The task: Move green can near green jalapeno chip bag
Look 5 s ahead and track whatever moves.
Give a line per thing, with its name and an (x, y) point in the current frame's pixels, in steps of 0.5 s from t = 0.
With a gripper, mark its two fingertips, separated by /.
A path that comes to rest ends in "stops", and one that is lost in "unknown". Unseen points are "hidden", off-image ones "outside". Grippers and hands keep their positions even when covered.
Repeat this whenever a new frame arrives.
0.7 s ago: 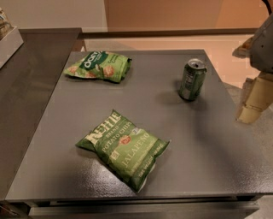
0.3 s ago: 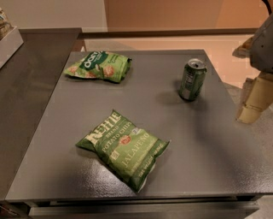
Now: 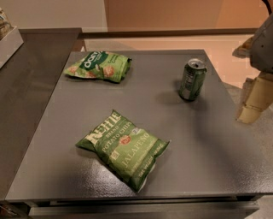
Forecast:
robot gripper: (242, 121)/(235, 53) (231, 114)/(234, 50) (217, 99)/(229, 44) (205, 85)/(223, 40) (201, 80)/(220, 39) (198, 78)/(217, 40) (195, 81)/(211, 46) (192, 85)/(205, 53) (190, 89)/(200, 58) (187, 90)/(195, 64) (185, 88)/(190, 71)

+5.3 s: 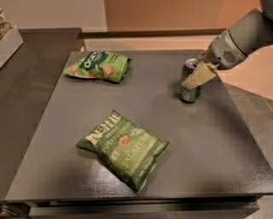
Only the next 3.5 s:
green soda can: (192, 81) (187, 79) (181, 85) (175, 92) (171, 98) (169, 101) (167, 103) (166, 104)
robot gripper: (184, 86)/(189, 74) (181, 85)/(185, 72) (176, 92)/(179, 78) (170, 100)/(173, 85) (167, 106)/(170, 90) (164, 109)/(167, 93) (162, 112)/(165, 92) (161, 115)/(164, 89)

